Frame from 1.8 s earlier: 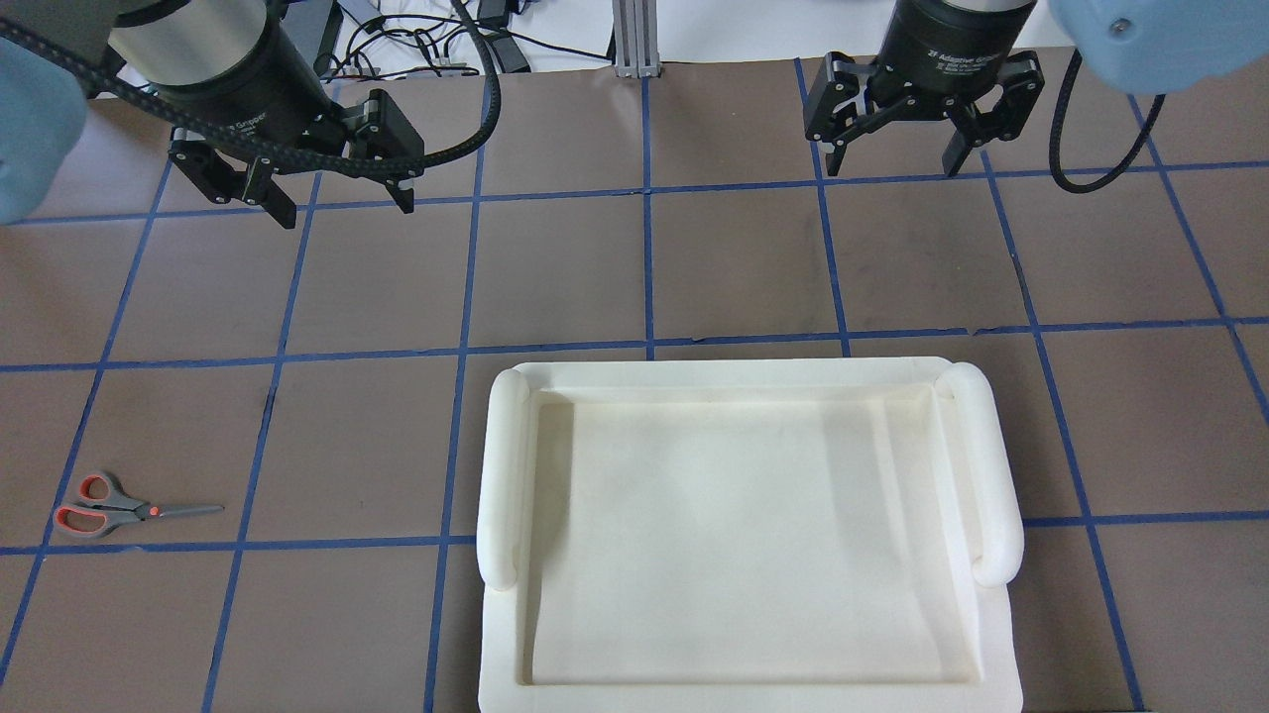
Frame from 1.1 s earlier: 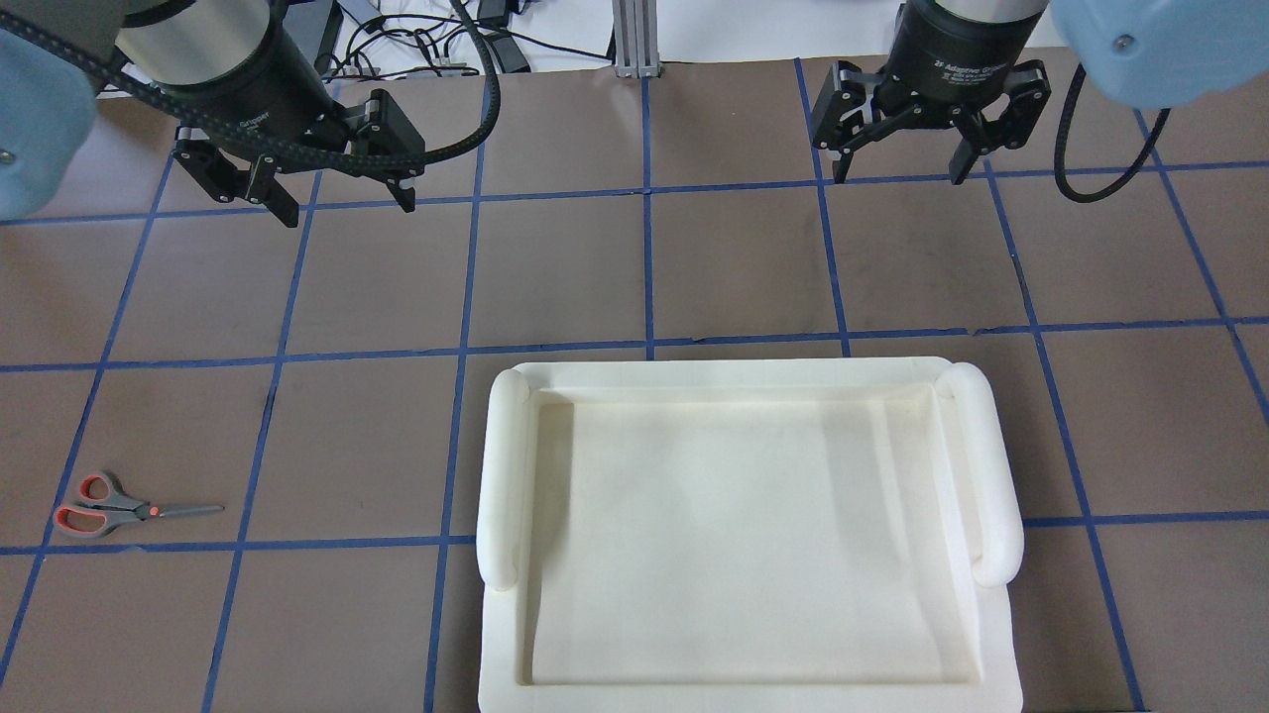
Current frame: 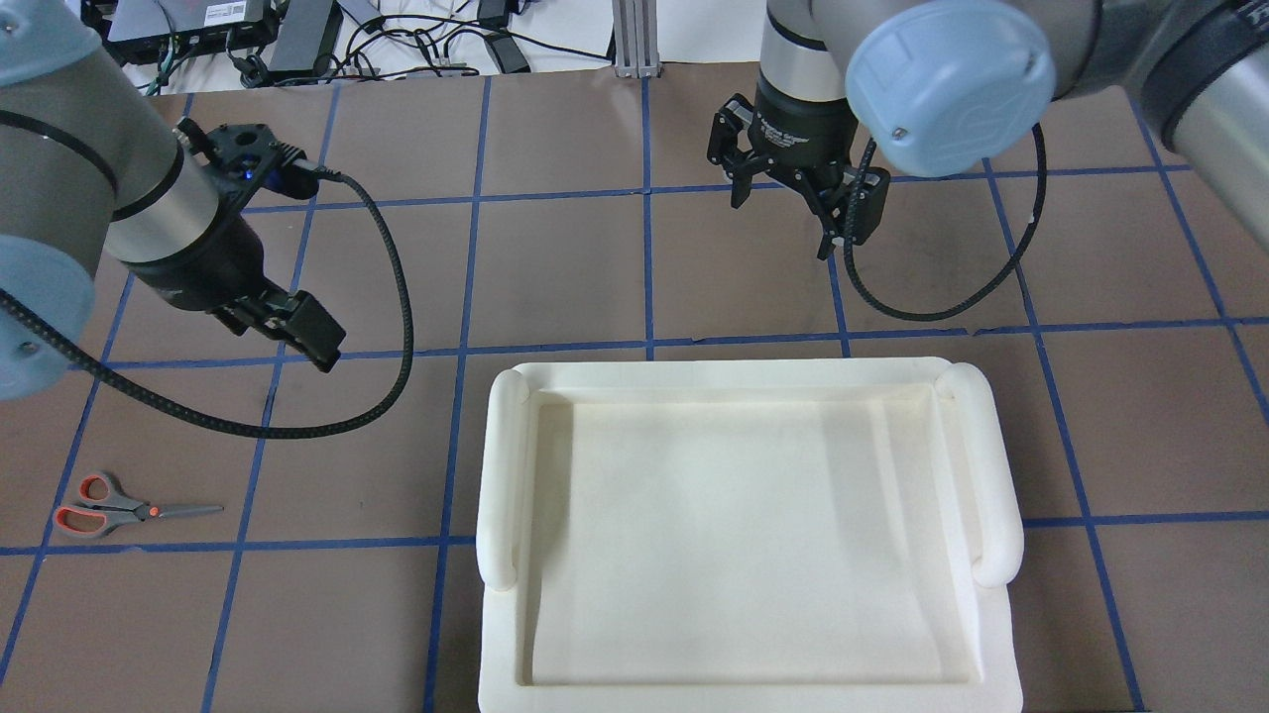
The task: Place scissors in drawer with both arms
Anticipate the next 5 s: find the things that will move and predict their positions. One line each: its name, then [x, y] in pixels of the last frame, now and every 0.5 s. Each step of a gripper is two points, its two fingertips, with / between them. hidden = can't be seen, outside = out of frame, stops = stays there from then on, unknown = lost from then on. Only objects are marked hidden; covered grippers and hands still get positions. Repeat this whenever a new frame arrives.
robot's left gripper: [230, 340]/[305, 379] [98, 406]/[124, 470] [46, 443]/[36, 517] [84, 473]/[65, 546] [126, 477]/[103, 548] [139, 479]/[114, 550] [143, 480]/[119, 549] [148, 489]/[133, 532] [145, 494]/[134, 524] [141, 491]/[131, 521] [146, 479]/[126, 535]
robot's right gripper: [734, 213]/[810, 262] [701, 262]/[756, 316] [680, 300]/[721, 355] [670, 318]/[708, 371] [671, 331]/[705, 384] [678, 338]/[708, 391] [680, 344]/[710, 396] [682, 355]/[711, 406] stops

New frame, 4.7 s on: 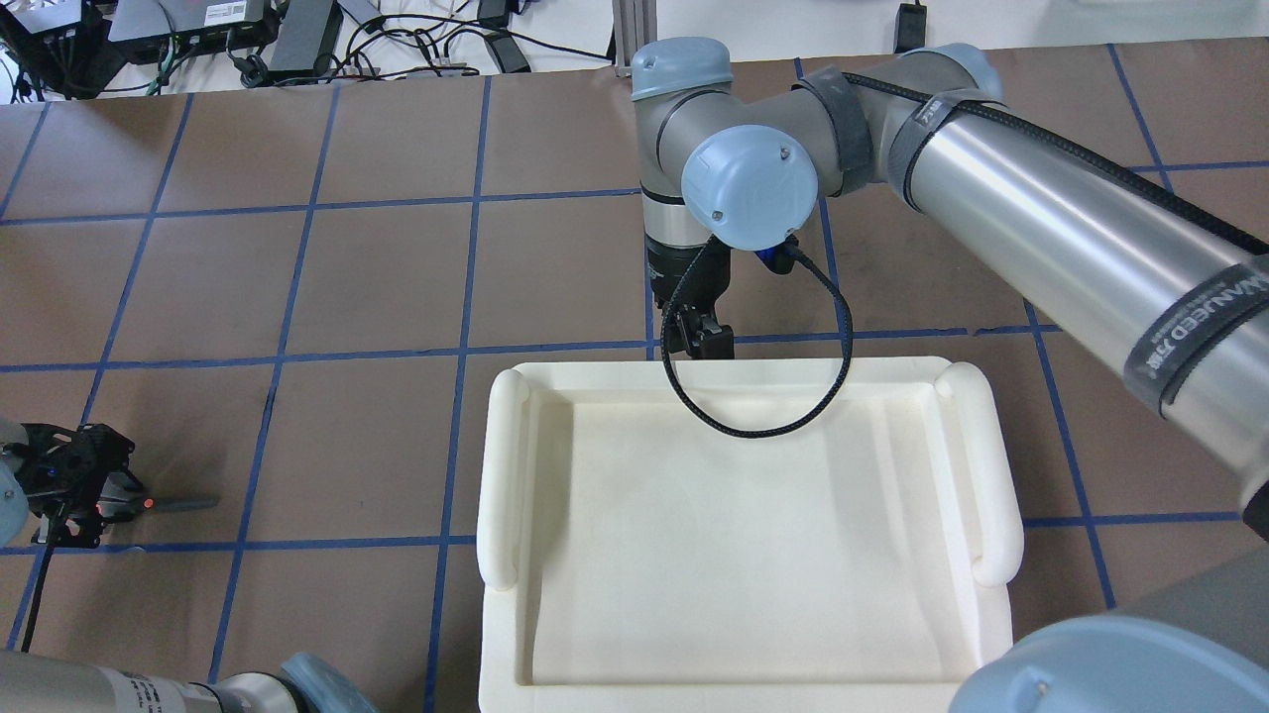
red and grey scissors: [123, 501] [123, 501] [123, 501] [118, 500] [93, 448] [118, 334] [187, 245] [258, 214] [293, 238] [289, 260] [295, 267]
wooden drawer with white handle: hidden hidden hidden [710, 475] [710, 463] [709, 445] [709, 428] [711, 413] [711, 394] [711, 382] [712, 375]
robot's left gripper: [142, 492]/[132, 521] [148, 474]/[125, 541] [149, 476]/[127, 539] [144, 493]/[135, 519] [109, 442]/[102, 469] [122, 322]/[117, 349] [227, 216]/[228, 243] [312, 199]/[315, 227] [319, 235]/[323, 263] [317, 263]/[320, 291] [322, 264]/[324, 294]
robot's right gripper: [682, 352]/[711, 402] [681, 357]/[710, 406] [674, 338]/[704, 388] [669, 317]/[701, 368] [667, 299]/[701, 350] [664, 282]/[699, 333] [664, 266]/[700, 316] [667, 250]/[705, 299] [664, 241]/[703, 289] [659, 226]/[700, 273] [665, 222]/[707, 269]

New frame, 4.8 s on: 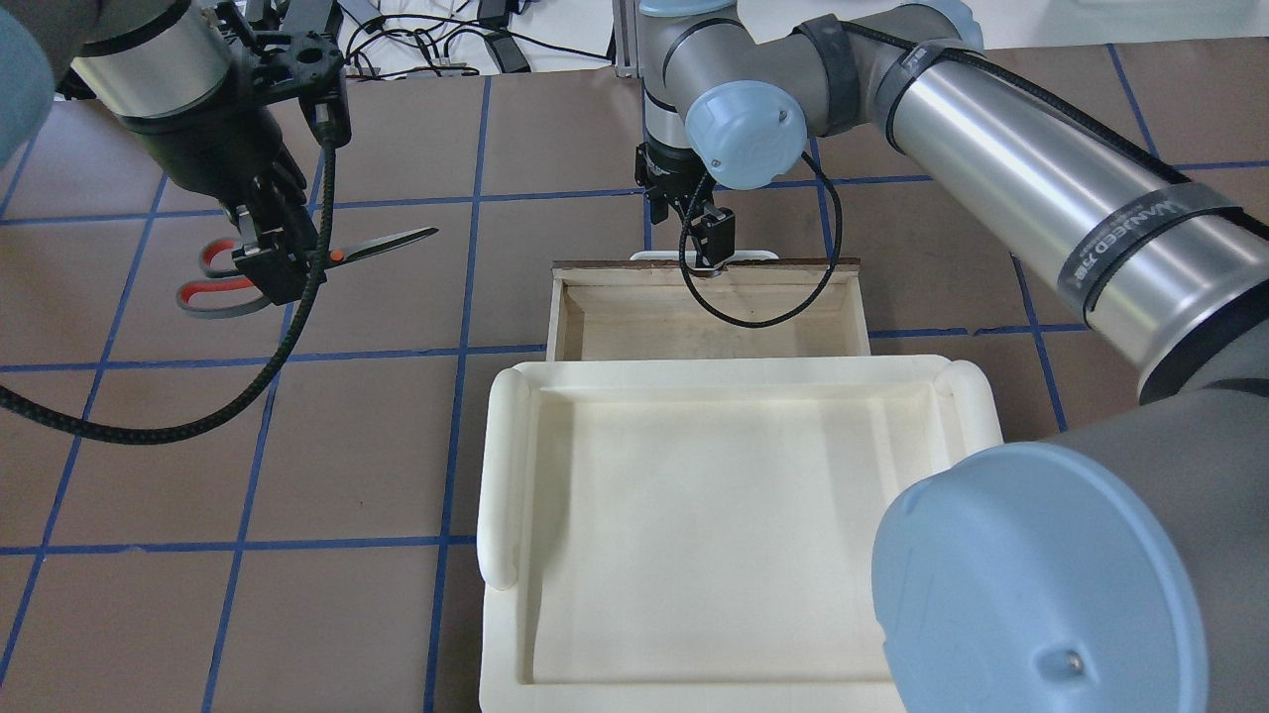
red and grey scissors: [294, 267] [298, 267] [307, 268] [386, 271] [465, 275] [533, 278] [626, 292] [691, 334] [696, 348] [702, 361] [704, 366]
robot's left gripper: [320, 264]/[323, 294] [324, 265]/[326, 294] [326, 265]/[329, 294] [334, 266]/[337, 294] [432, 263]/[436, 292] [569, 279]/[571, 307] [657, 298]/[660, 324] [700, 336]/[703, 362] [707, 350]/[711, 376] [706, 339]/[715, 383] [692, 297]/[708, 367]
robot's right gripper: [663, 222]/[704, 269] [665, 220]/[707, 266] [661, 216]/[704, 263] [664, 203]/[711, 253] [689, 167]/[754, 213] [796, 110]/[892, 130] [849, 110]/[952, 105] [852, 124]/[957, 117] [848, 135]/[952, 127] stops

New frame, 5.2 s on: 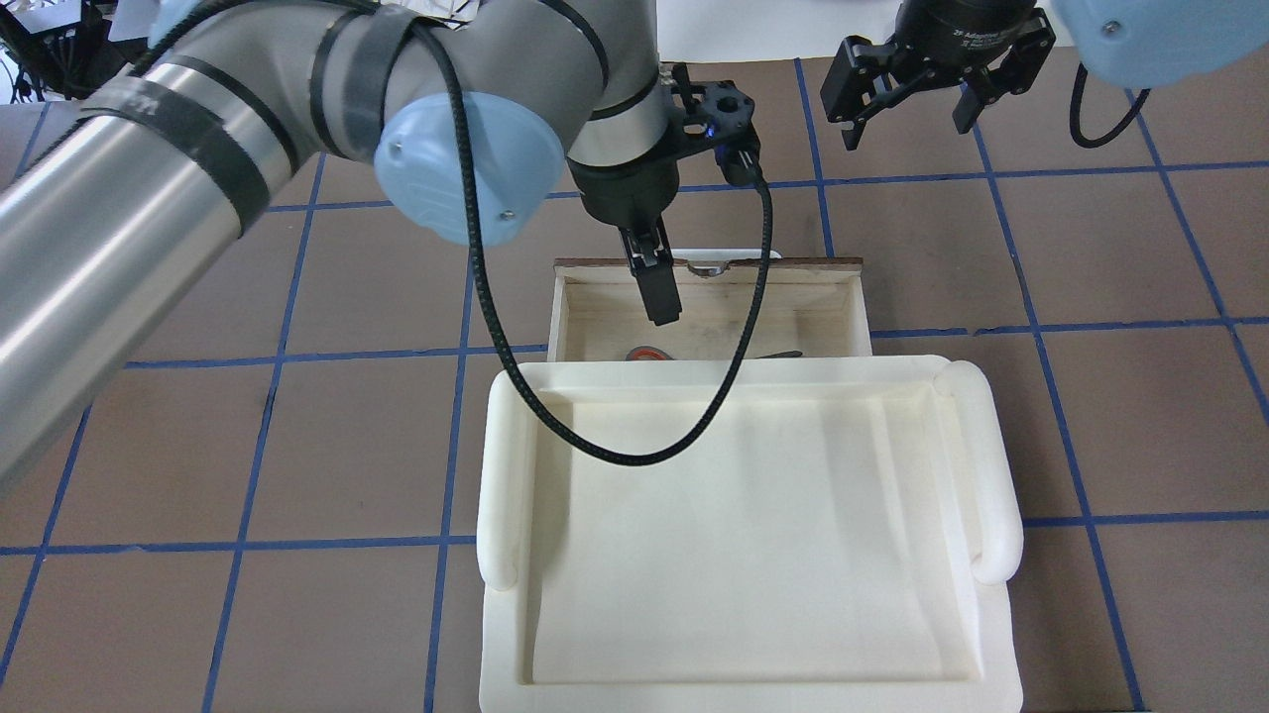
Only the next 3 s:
robot's left gripper: [646, 249]/[668, 321] [459, 162]/[519, 228] [299, 212]/[402, 235] [270, 240]/[381, 225] [278, 222]/[383, 197] [284, 211]/[388, 187] [282, 222]/[387, 210]

